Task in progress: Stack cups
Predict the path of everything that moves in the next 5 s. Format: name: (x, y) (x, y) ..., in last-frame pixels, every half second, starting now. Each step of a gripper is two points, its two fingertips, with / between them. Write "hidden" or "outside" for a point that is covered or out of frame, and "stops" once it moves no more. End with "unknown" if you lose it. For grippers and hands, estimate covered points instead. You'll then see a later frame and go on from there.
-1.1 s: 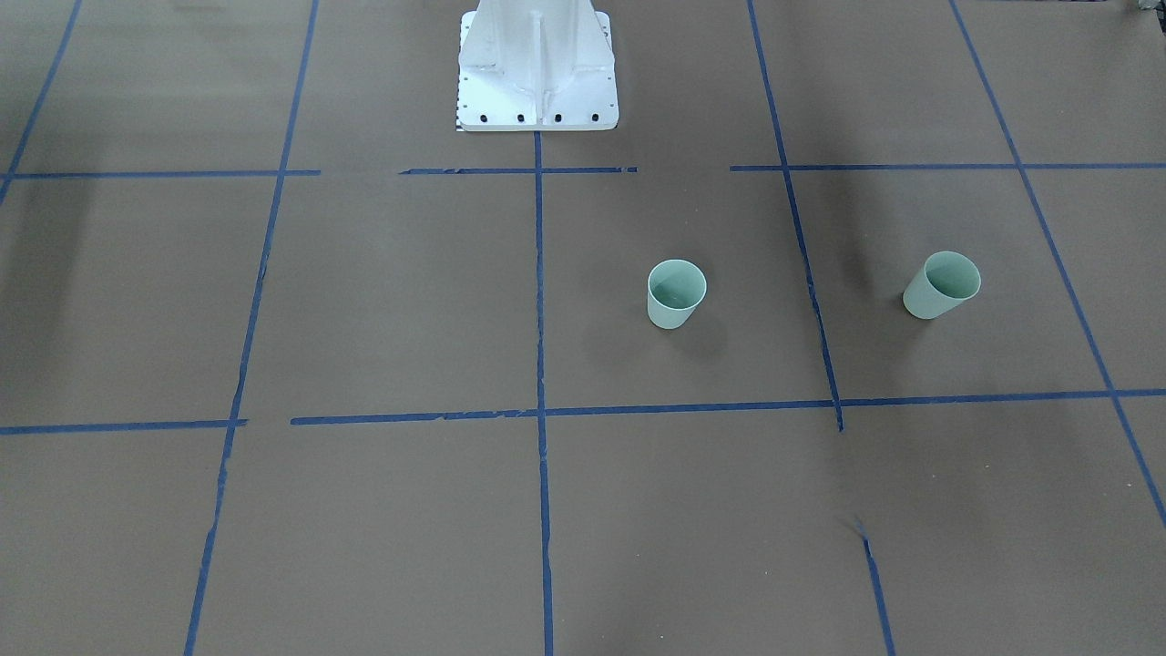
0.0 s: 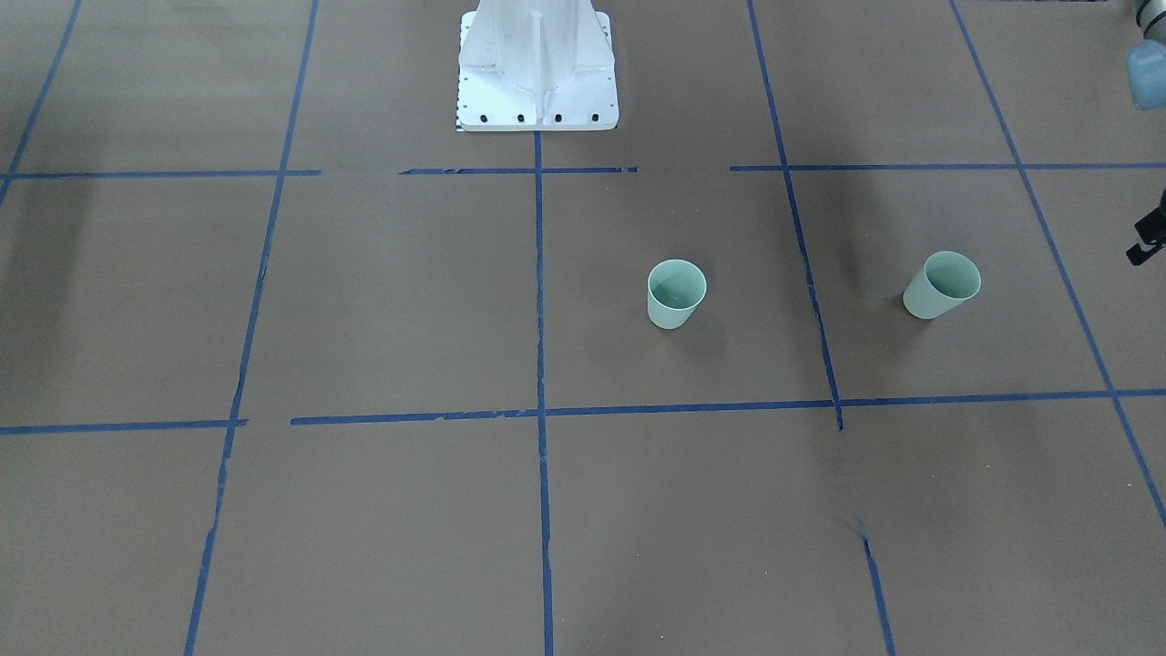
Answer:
mint green cup: (940, 286) (940, 286) (940, 286) (940, 285) (939, 283) (939, 281) (917, 285) (882, 293) (839, 299) (773, 300) (739, 295)
robot's left gripper: outside/(1134, 261) (1063, 278)/(1005, 278) (1017, 283)/(961, 283) (1020, 286)/(963, 288) (999, 280)/(945, 282) (976, 280)/(949, 280) (943, 270)/(942, 270) (922, 273)/(921, 273) (864, 303)/(863, 303) (793, 287)/(791, 287) (730, 255)/(728, 255)

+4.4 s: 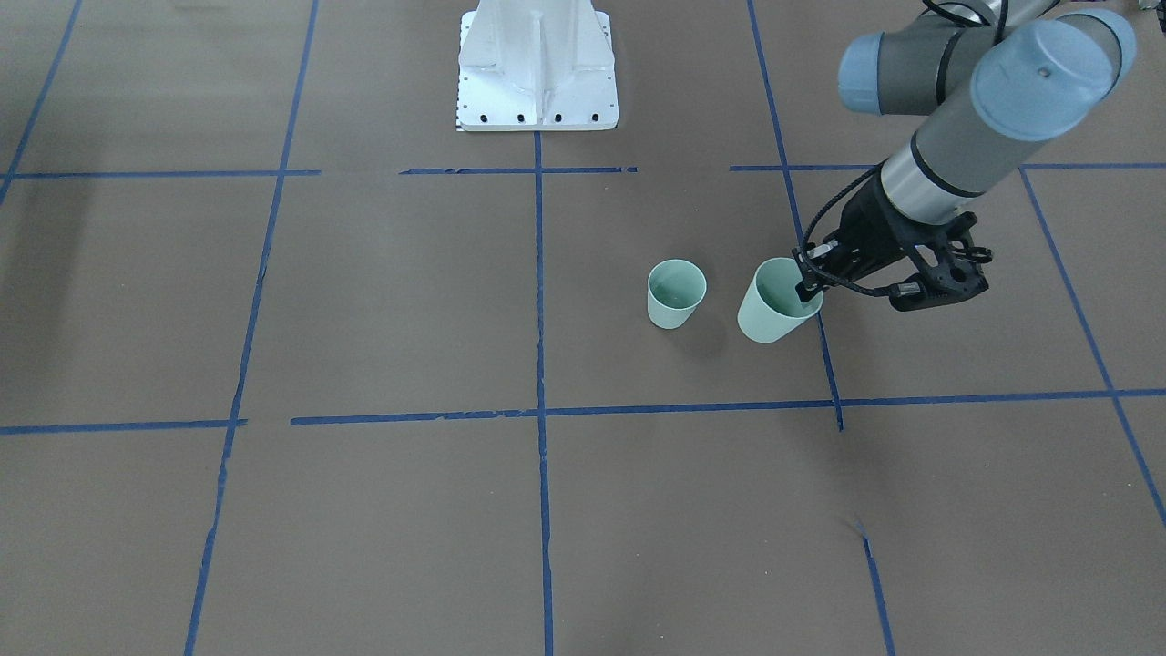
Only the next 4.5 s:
mint green cup: (778, 301) (744, 296) (710, 291) (678, 286) stops
robot's left gripper: (804, 295)/(802, 295) (734, 256)/(732, 256) (715, 250)/(713, 250) (735, 257)/(702, 264) (769, 252)/(706, 262) (966, 284)/(895, 282) outside/(1146, 228) outside outside outside

